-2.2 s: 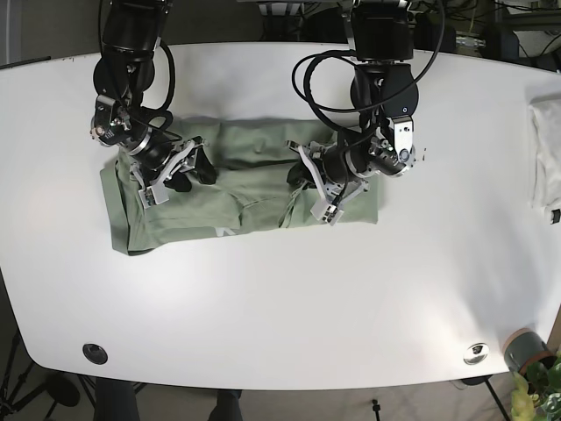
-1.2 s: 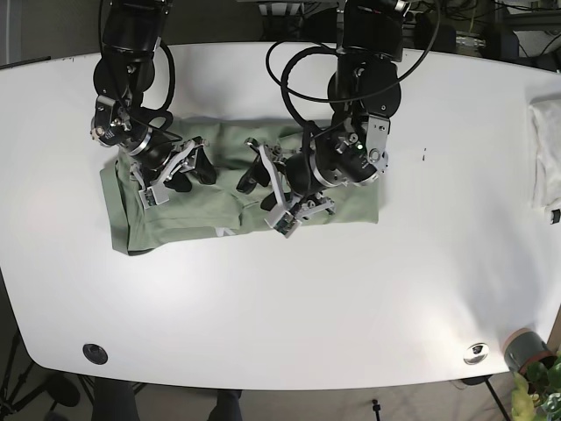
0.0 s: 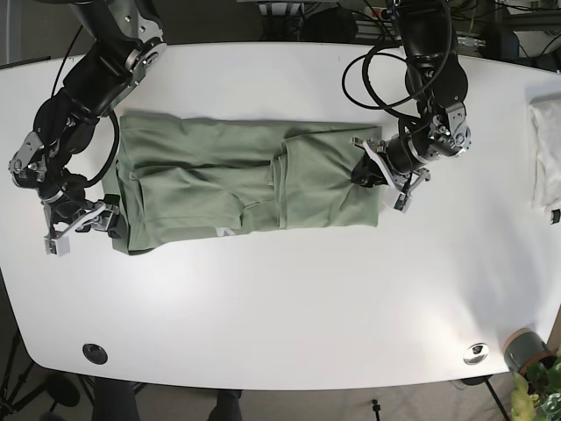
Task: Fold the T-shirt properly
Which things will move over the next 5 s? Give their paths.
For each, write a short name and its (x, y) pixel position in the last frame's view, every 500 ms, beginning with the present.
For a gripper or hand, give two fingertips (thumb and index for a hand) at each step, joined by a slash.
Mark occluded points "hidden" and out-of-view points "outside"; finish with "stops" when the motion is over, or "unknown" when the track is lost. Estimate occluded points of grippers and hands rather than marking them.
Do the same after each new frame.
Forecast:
green polo shirt: (235, 180) (240, 181) (245, 182) (247, 183) (245, 182) (230, 176) (211, 182) (213, 191) (218, 192) (221, 190) (224, 189)
robot's left gripper: (363, 187)/(358, 185) (371, 195)/(366, 193) (371, 195)/(366, 193) (371, 193)/(366, 192) (371, 193)/(366, 191) (354, 190)/(349, 188) (305, 199)/(300, 198) (278, 192)/(274, 190) stops
robot's right gripper: (122, 235)/(91, 229) (119, 215)/(97, 203) (146, 203)/(123, 193) (165, 206)/(140, 198) (150, 197)/(148, 197) (124, 200)/(122, 200) (144, 203)/(142, 203) (210, 212)/(208, 212) (254, 212)/(252, 213) (264, 208)/(260, 210) (275, 199)/(243, 216)

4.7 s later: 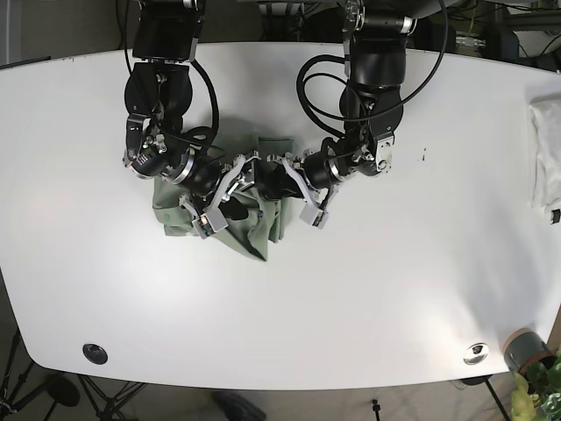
green polo shirt: (223, 189) (227, 189) (233, 189) (234, 189) (234, 189) (234, 188) (235, 188) (246, 181) (261, 172) stops
folded white shirt: (552, 156) (552, 156) (552, 156) (552, 156) (552, 156) (552, 156) (552, 156) (552, 156) (552, 157) (549, 165) (546, 174)
robot's left gripper: (276, 189)/(272, 187) (280, 194)/(276, 192) (310, 191)/(305, 189) (348, 197)/(343, 194) (389, 186)/(384, 184) (389, 175)/(384, 172) (389, 175)/(384, 173) (389, 175)/(384, 172) (388, 175)/(383, 172) (385, 195)/(376, 190) (326, 222)/(310, 210)
robot's right gripper: (275, 199)/(246, 214) (275, 202)/(243, 219) (275, 179)/(243, 199) (294, 168)/(265, 192) (284, 165)/(256, 193) (279, 173)/(270, 184) (281, 178)/(279, 181) (305, 164)/(303, 167) (322, 150)/(320, 153) (309, 171)/(280, 200) (230, 233)/(215, 241)

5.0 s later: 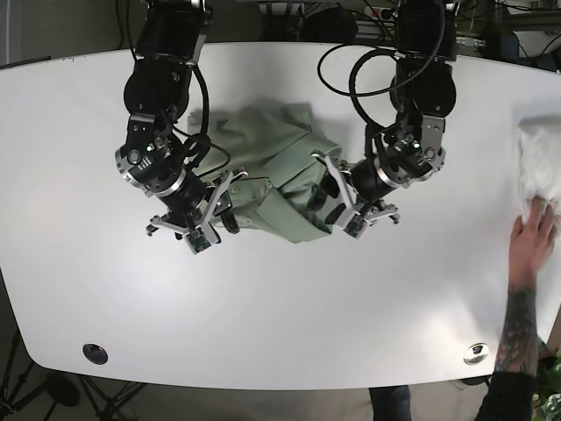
green polo shirt: (263, 173) (262, 175) (263, 181) (267, 189) (270, 192) (272, 195) (275, 200) (277, 205) (290, 208) (310, 206) (316, 208)
robot's left gripper: (333, 223)/(317, 212) (311, 209)/(296, 198) (319, 227)/(305, 220) (333, 256)/(316, 246) (294, 183)/(279, 170) (315, 192)/(301, 184) (326, 204)/(312, 195) (341, 222)/(327, 213) (348, 242)/(334, 235) (359, 262)/(345, 255) (374, 280)/(359, 271)
robot's right gripper: (234, 232)/(217, 241) (223, 219)/(215, 222) (194, 216)/(186, 217) (179, 231)/(171, 233) (208, 230)/(200, 232) (200, 222)/(192, 224) (193, 217)/(185, 219) (197, 198)/(189, 200) (235, 170)/(227, 174) (282, 151)/(275, 156) (286, 154)/(278, 158)

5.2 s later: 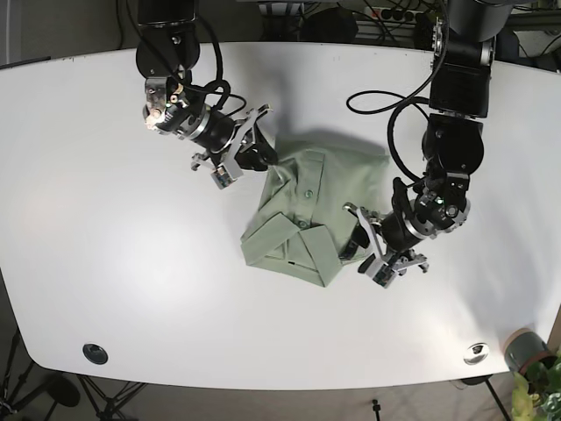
green polo shirt: (315, 210) (315, 209) (316, 209) (337, 218) (438, 216) (486, 195) (535, 175) (554, 167) stops
robot's left gripper: (363, 270)/(346, 258) (338, 254)/(303, 238) (332, 211)/(298, 198) (366, 207)/(333, 198) (462, 199)/(432, 193) (530, 168)/(503, 166) outside/(543, 142) outside/(548, 167) (537, 204)/(506, 198) (467, 220)/(432, 214) (416, 209)/(389, 206)
robot's right gripper: (270, 164)/(263, 169) (244, 179)/(237, 182) (244, 180)/(236, 183) (244, 181)/(236, 185) (243, 181)/(235, 185) (242, 183)/(234, 186) (241, 185)/(232, 189) (233, 185)/(224, 190) (215, 193)/(207, 198) (202, 206)/(193, 211) (164, 190)/(155, 194)

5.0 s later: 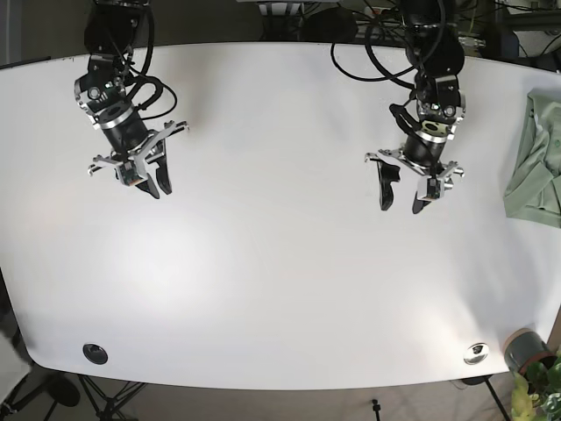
beige T-shirt: (5, 370) (57, 337) (83, 313) (109, 289) (109, 289) (109, 289) (109, 289) (111, 288) (125, 278) (149, 249) (191, 225)
robot's left gripper: (416, 209)/(389, 206) (415, 189)/(385, 185) (413, 178)/(384, 174) (392, 191)/(362, 184) (392, 193)/(362, 187) (390, 188)/(361, 182) (390, 184)/(362, 178) (391, 184)/(363, 178) (391, 184)/(363, 178) (391, 193)/(363, 187) (449, 218)/(420, 217)
robot's right gripper: (164, 190)/(155, 194) (154, 156)/(144, 159) (156, 164)/(146, 167) (147, 210)/(122, 216) (127, 233)/(101, 235) (124, 243)/(100, 241) (135, 240)/(113, 236) (135, 236)/(134, 236) (165, 232)/(164, 233) (223, 224)/(222, 225) (295, 209)/(294, 210)

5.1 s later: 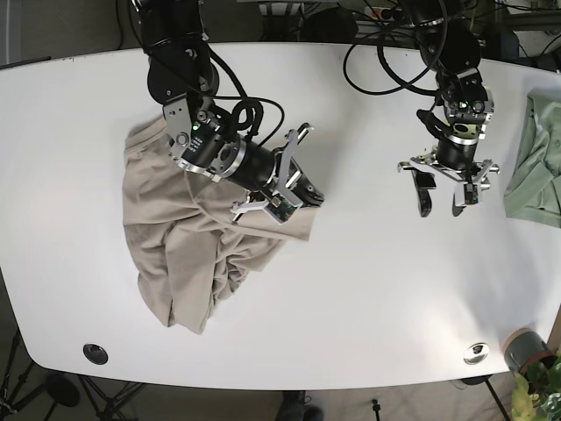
green polo shirt: (554, 167) (554, 167) (554, 167) (521, 216) (421, 336) hidden hidden hidden hidden hidden hidden
beige T-shirt: (200, 221) (231, 213) (239, 216) (241, 218) (245, 218) stops
human hand: outside (470, 367)/(490, 348) (503, 218)/(536, 191) (473, 248)/(489, 223) (426, 323)/(439, 297) outside outside outside outside outside outside
robot's left gripper: (457, 217)/(429, 218) (479, 211)/(451, 212) (447, 199)/(420, 197) (430, 197)/(403, 194) (433, 198)/(405, 195) (454, 197)/(426, 196) stops
robot's right gripper: (312, 205)/(311, 206) (366, 225)/(365, 226) (341, 294)/(340, 295) (345, 278)/(344, 279) (339, 247)/(313, 273) (307, 184)/(283, 209) (293, 137)/(271, 161) (290, 121)/(269, 143) (309, 117)/(290, 139) (298, 125)/(279, 149) (294, 131)/(275, 155)

